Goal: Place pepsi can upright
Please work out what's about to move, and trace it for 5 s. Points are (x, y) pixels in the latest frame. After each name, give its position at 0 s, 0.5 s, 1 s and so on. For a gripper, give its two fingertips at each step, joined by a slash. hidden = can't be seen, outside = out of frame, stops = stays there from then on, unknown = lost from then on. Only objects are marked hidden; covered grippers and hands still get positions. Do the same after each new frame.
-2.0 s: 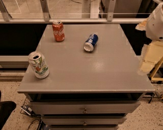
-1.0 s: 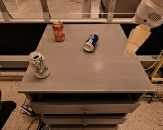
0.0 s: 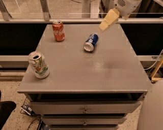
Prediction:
robot gripper: (99, 33)/(125, 20) (94, 32)/(127, 23) (93, 34)/(129, 25) (92, 33)/(128, 26) (87, 30)/(124, 27) (83, 28)/(119, 28) (84, 28)/(117, 31) (82, 29)/(115, 34) (82, 30)/(114, 35) (83, 31)/(115, 37) (83, 32)/(116, 38)

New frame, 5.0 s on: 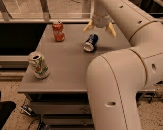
blue pepsi can: (91, 42) (91, 42) (93, 43) (95, 43) (95, 42) (95, 41) (95, 40) (98, 31) (100, 22) (105, 19) (105, 23)
robot gripper: (83, 32)/(116, 38) (81, 35)/(113, 40) (85, 39)/(108, 44) (88, 43)/(103, 46) (89, 43)/(102, 46) (89, 42)/(101, 45) (89, 40)/(101, 42) (91, 31)/(104, 33) (92, 21)/(106, 23) (97, 17)/(107, 19) (97, 21)/(104, 19)

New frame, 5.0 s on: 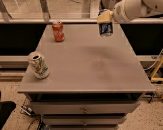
blue pepsi can: (105, 23) (101, 23) (101, 23) (100, 23) (99, 26) (99, 30) (99, 34) (97, 36) (97, 40) (95, 43) (94, 44)
robot gripper: (97, 21)/(104, 19) (93, 21)/(101, 18) (93, 21)/(100, 18) (92, 22)/(99, 18) (92, 25)/(99, 20) (92, 29)/(99, 24) (93, 33)/(100, 27) (91, 36)/(98, 29) (91, 40)/(98, 32) (89, 44)/(96, 36) (88, 44)/(95, 37)

